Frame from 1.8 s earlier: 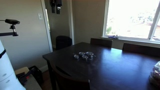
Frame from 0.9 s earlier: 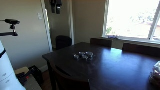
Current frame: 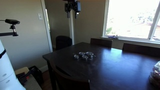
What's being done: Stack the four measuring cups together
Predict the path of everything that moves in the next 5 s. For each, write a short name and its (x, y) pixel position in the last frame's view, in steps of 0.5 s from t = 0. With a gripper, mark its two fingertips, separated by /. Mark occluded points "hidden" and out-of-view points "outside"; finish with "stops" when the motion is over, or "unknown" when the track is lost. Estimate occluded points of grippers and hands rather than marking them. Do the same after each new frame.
gripper: (77, 18)/(70, 18) (84, 31)/(78, 30) (86, 40)/(80, 39) (86, 41)/(80, 40) (84, 51)/(78, 49) (84, 55)/(78, 53) (82, 58)/(77, 56) (82, 59)/(77, 57) (81, 60)/(77, 58) (80, 59)/(78, 58) (81, 58)/(80, 58)

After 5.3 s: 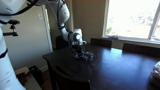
smallest metal measuring cup: (77, 57) (76, 57) (76, 57) (76, 57) (76, 57) (76, 57) (76, 57) (76, 57) (76, 57) (74, 55) (74, 51)
gripper: (80, 58)/(80, 58) (78, 56)/(77, 56) (77, 53)/(77, 53) (78, 55)/(75, 55) (80, 56)/(74, 55) (80, 58)/(75, 56) (80, 60)/(77, 59) (79, 59)/(79, 59) (79, 59)/(79, 59) (77, 56)/(76, 56) (77, 53)/(77, 52)

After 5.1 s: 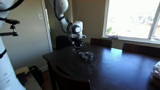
smallest metal measuring cup: (74, 51) (79, 50) (82, 52) (84, 55) (85, 56) stops
gripper: (78, 52)/(77, 52) (81, 52)/(81, 52) (85, 54)/(85, 53) (87, 56)/(87, 56) (88, 57)/(87, 57) (88, 57)/(87, 56) (88, 57)/(85, 55) (89, 56)/(83, 54) (89, 56)/(84, 54) (90, 57)/(84, 55) (90, 58)/(85, 56)

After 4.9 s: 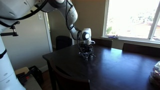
smallest metal measuring cup: (85, 56) (86, 56) (86, 56) (85, 55) (85, 54) (84, 50) (82, 49) (81, 51) (81, 52) stops
small metal measuring cup: (86, 57) (86, 57) (86, 57) (85, 56) (85, 54) (84, 50) (82, 50) (81, 52) (81, 52) stops
largest metal measuring cup: (90, 55) (90, 55) (92, 55) (94, 55) stops
gripper: (90, 58)/(85, 56) (90, 58)/(87, 57) (89, 58)/(88, 58) (89, 57)/(88, 57) (88, 56)/(88, 56) (88, 52)/(87, 52) (84, 51)/(84, 51) (82, 52)/(82, 52) (83, 53)/(83, 53) (84, 53)/(83, 53) (85, 53)/(82, 52)

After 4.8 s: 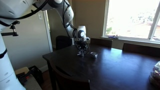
smallest metal measuring cup: (82, 53) (82, 53) (82, 53) (82, 53) (82, 53) (82, 53) (82, 53) (82, 52) (83, 48) (87, 47) (90, 48)
small metal measuring cup: (81, 53) (81, 53) (81, 53) (81, 53) (81, 53) (81, 53) (81, 53) (81, 53) (83, 49) (86, 47) (90, 48)
medium metal measuring cup: (82, 54) (82, 54) (82, 54) (82, 54) (82, 54) (82, 54) (82, 54) (82, 53) (84, 49) (87, 48) (91, 49)
gripper: (84, 53)/(82, 53) (86, 52)/(82, 51) (86, 53)/(82, 51) (86, 55)/(81, 53) (85, 55)/(81, 54) (84, 55)/(83, 55) (84, 54)/(84, 54) (84, 54)/(84, 54) (85, 51)/(85, 50) (90, 48)/(89, 48) (94, 49)/(93, 49)

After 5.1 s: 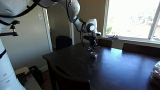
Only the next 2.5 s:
smallest metal measuring cup: (91, 48) (93, 51) (93, 52) (93, 53) stops
small metal measuring cup: (90, 49) (92, 51) (93, 52) (93, 54) stops
medium metal measuring cup: (91, 49) (93, 52) (94, 53) (94, 54) stops
gripper: (94, 50)/(93, 49) (96, 52)/(95, 52) (96, 53)/(96, 53) (96, 54)/(95, 53) (97, 52)/(94, 50) (96, 46)/(91, 44)

